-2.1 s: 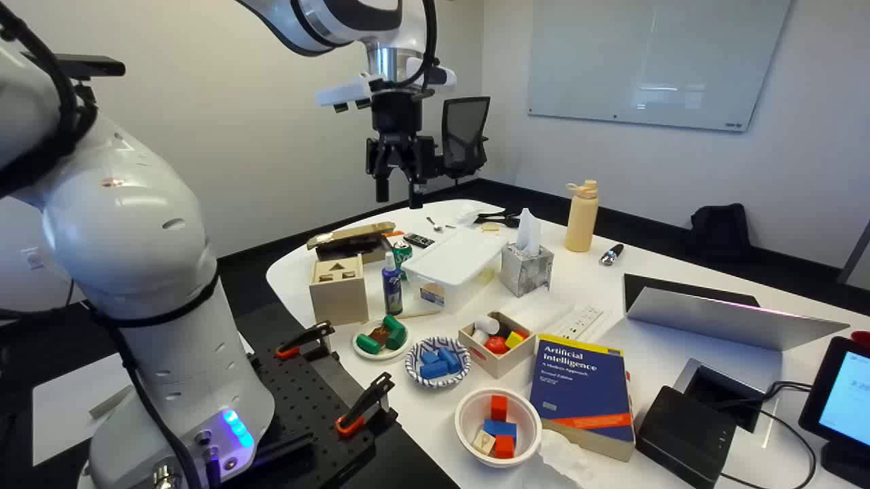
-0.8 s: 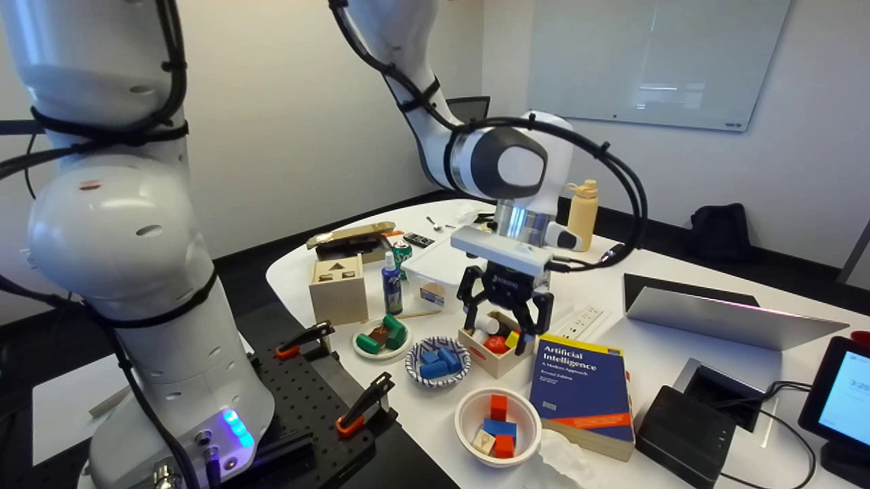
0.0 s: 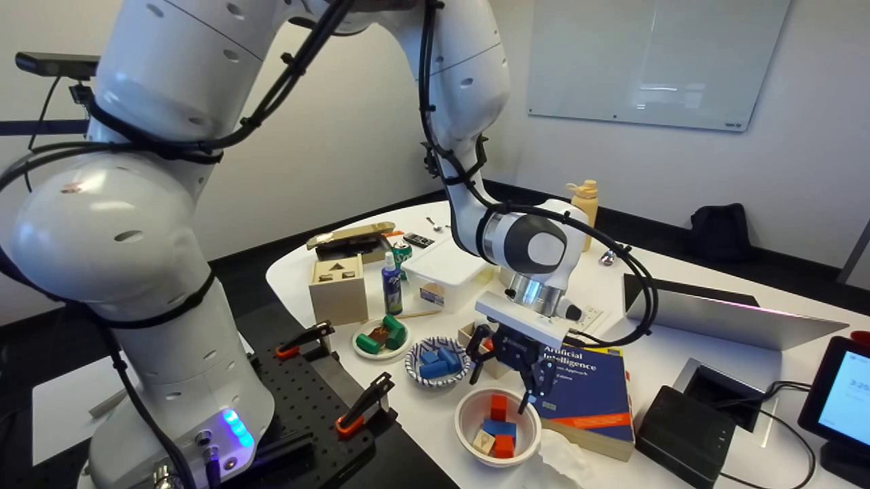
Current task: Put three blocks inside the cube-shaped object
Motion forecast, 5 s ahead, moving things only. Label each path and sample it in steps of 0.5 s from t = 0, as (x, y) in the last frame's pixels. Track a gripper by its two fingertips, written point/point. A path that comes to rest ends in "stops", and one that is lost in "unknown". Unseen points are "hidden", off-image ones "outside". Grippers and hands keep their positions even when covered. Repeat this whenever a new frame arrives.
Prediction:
red rectangular block: (499, 409) (499, 409) (499, 409) (499, 409) (499, 409) (499, 409) (500, 410) (502, 414) (485, 356) (443, 279) (403, 245)
gripper: (521, 410)/(476, 385) (519, 414)/(475, 390) (520, 418)/(476, 394) (522, 417)/(478, 394) (516, 418)/(472, 395) (515, 417)/(472, 396) (509, 413)/(481, 400) (508, 417)/(493, 410) (506, 362)/(489, 358) (452, 266)/(436, 267) (402, 234)/(387, 234)

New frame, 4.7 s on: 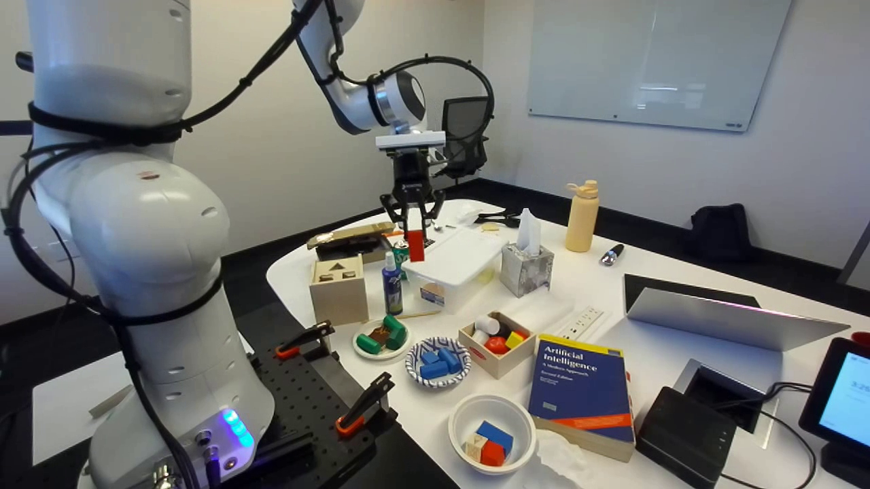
red rectangular block: (416, 246) (392, 245) (388, 240) (367, 229) (353, 241) (347, 251) (343, 261) (343, 266) (345, 268) (345, 269) hidden
gripper: (423, 239)/(408, 240) (397, 239)/(383, 239) (398, 239)/(384, 239) (372, 221)/(360, 223) (358, 236)/(346, 238) (351, 251)/(339, 253) (348, 259)/(336, 261) (350, 262)/(338, 263) (352, 261)/(340, 263) (354, 263)/(336, 265) (356, 236)/(322, 239)

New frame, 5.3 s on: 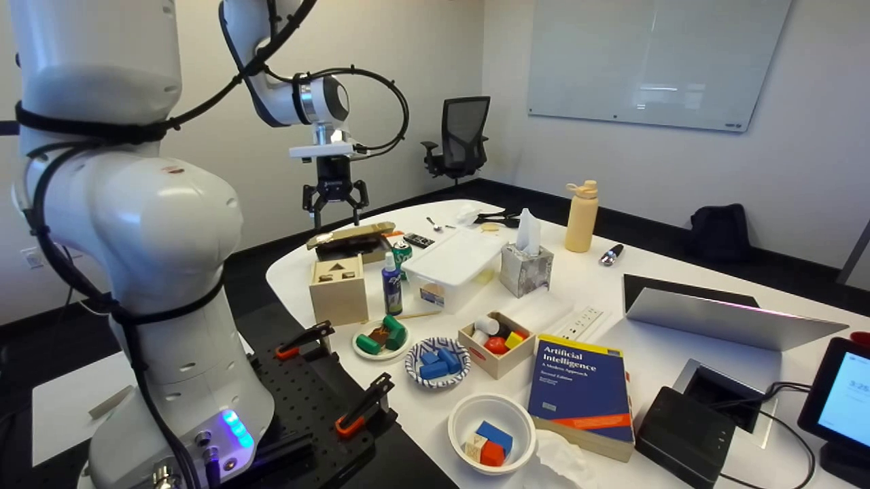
gripper: (355, 226)/(320, 228) (363, 229)/(328, 233) (418, 235)/(381, 238) (486, 279)/(443, 275) (508, 324)/(464, 314) (509, 333)/(466, 321) (512, 392)/(470, 371) (510, 426)/(470, 400) (501, 448)/(463, 419) (489, 450)/(463, 430) (482, 450)/(463, 434)

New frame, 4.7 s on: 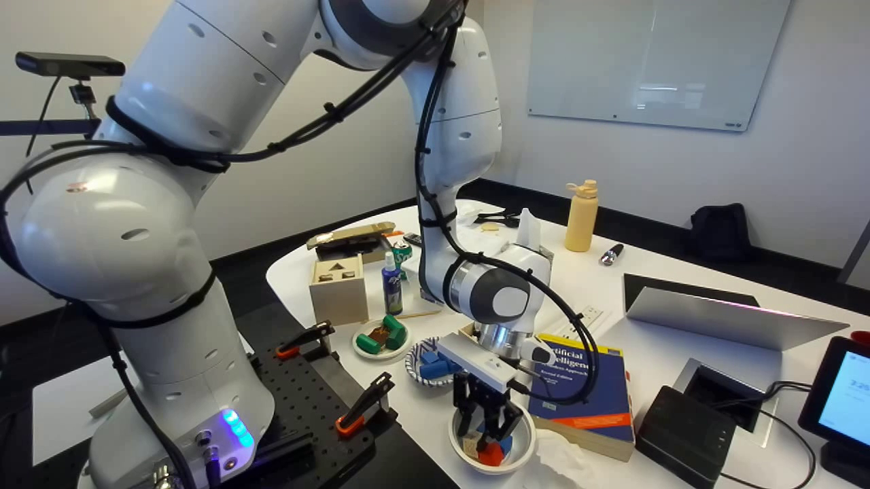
natural wood block: (474, 446) (474, 445) (468, 440) (464, 438) (464, 442) (472, 430) (502, 376) (440, 321) (374, 280) (334, 261) (330, 254)
gripper: (482, 450)/(464, 435) (482, 449)/(463, 434) (483, 442)/(458, 424) (477, 440)/(460, 428) (474, 442)/(461, 433) (485, 431)/(471, 421) (510, 377)/(495, 371) (463, 305)/(448, 304) (379, 279)/(365, 281) (335, 257)/(322, 261) (335, 249)/(322, 253)

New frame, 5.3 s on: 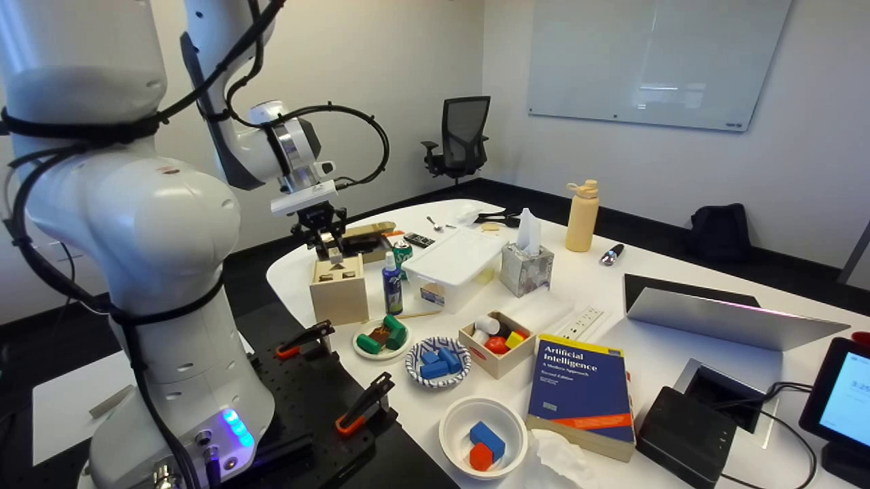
natural wood block: (334, 254) (347, 263) (351, 265) (349, 265) (348, 266) (346, 267) (340, 270) (335, 273) (332, 277) hidden hidden
wooden shape sorter cube: (339, 289) (339, 289) (339, 289) (339, 289) (338, 290) (336, 292) (333, 293) (327, 295) stops
gripper: (340, 250)/(328, 254) (354, 261)/(343, 265) (356, 262)/(345, 266) (355, 263)/(345, 267) (354, 266)/(344, 270) (352, 267)/(341, 271) (347, 268)/(336, 272) (335, 276)/(325, 280) (347, 275)/(328, 281) (399, 268)/(368, 271) (471, 299)/(439, 291)

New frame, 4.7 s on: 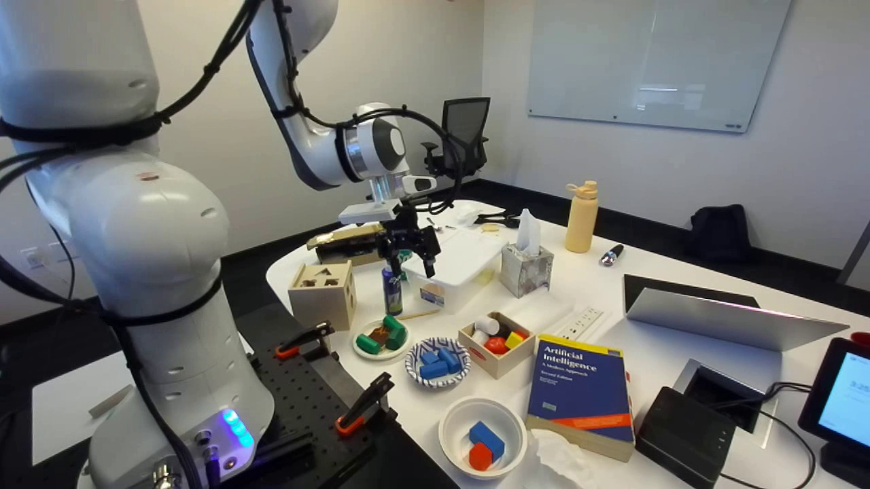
red hexagonal block: (480, 456) (480, 456) (480, 456) (480, 456) (480, 456) (480, 456) (480, 456) (480, 457) (480, 459) (482, 449) (476, 403)
gripper: (428, 274)/(397, 274) (516, 335)/(480, 318) (567, 416)/(518, 384) (565, 416)/(516, 384) (543, 398)/(498, 370) (503, 422)/(466, 392) (498, 450)/(461, 418) (497, 465)/(460, 433) (495, 469)/(462, 442) (488, 459)/(474, 448) (496, 415)/(481, 408)

